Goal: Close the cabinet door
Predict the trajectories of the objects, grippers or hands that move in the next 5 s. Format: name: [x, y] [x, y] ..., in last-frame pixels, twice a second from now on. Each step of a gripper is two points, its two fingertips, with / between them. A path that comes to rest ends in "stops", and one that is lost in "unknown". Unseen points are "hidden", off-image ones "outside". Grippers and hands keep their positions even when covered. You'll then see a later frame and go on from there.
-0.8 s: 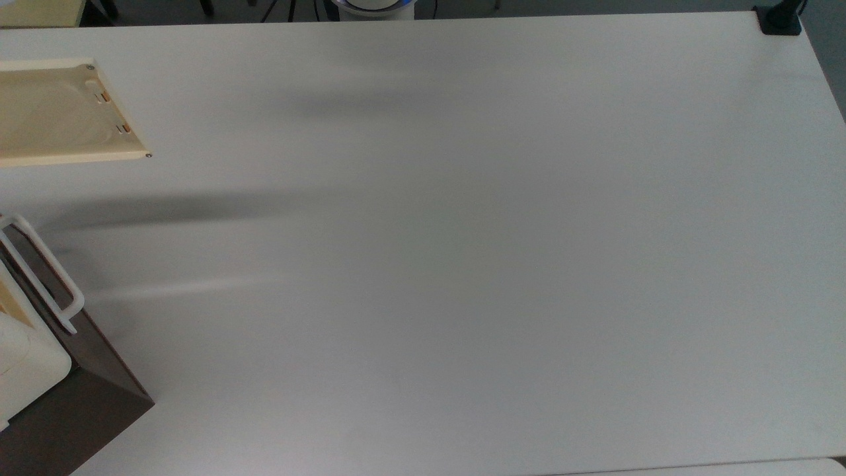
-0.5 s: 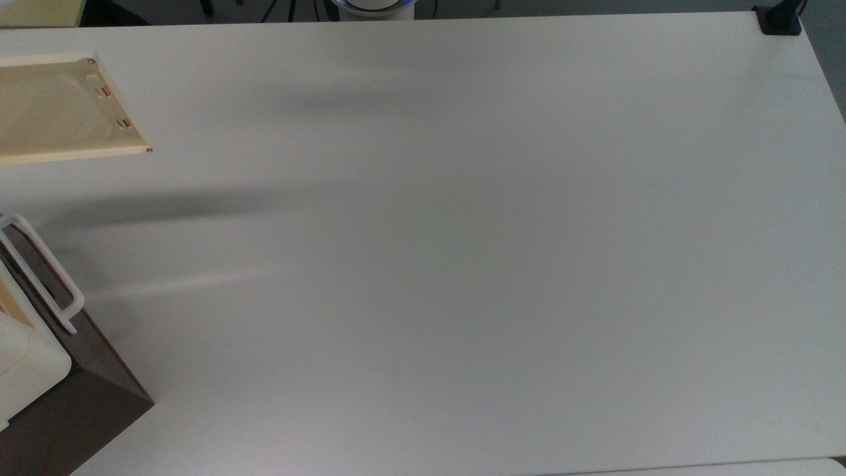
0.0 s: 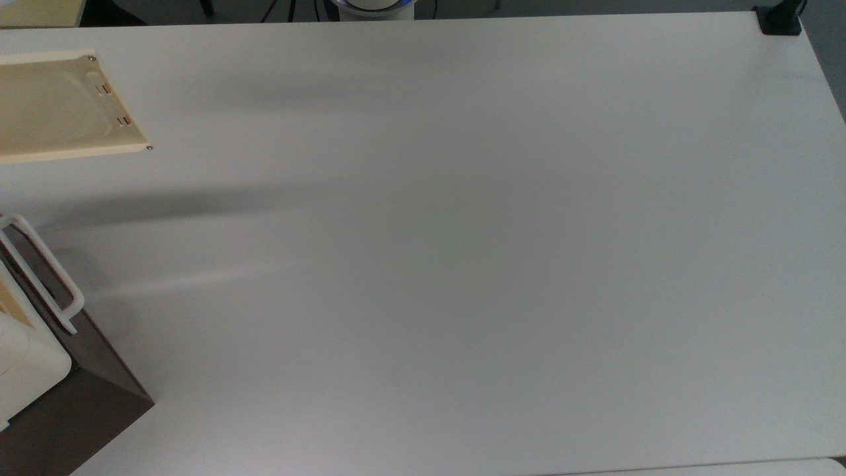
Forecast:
cream cabinet door with orange handle: [55, 107] [55, 105] [55, 103] [51, 126] [26, 226] [6, 286] [5, 288] [5, 287] [3, 290] stops
gripper: outside outside [64, 2]/[105, 12] [96, 80]/[102, 81] [90, 169]/[96, 171] [75, 220]/[81, 223] [43, 259]/[49, 263] [24, 273]/[30, 278] [23, 277]/[28, 281] outside outside

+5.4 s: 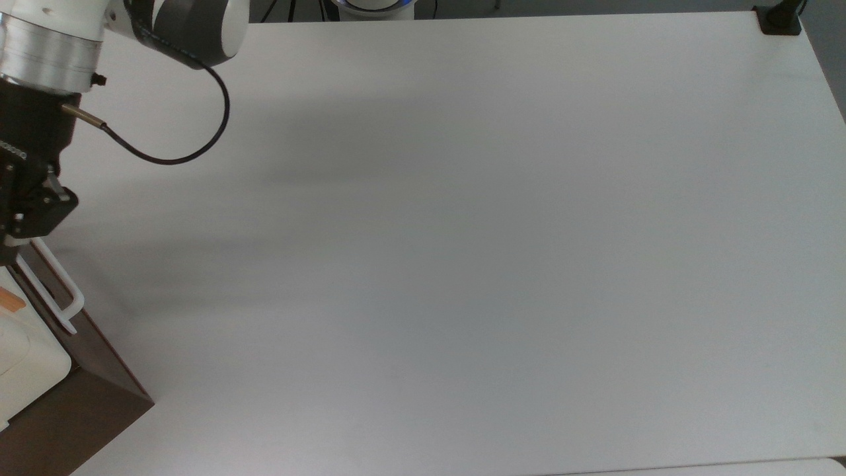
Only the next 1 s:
gripper: outside [111, 257]/[125, 264] [211, 161]/[242, 171]

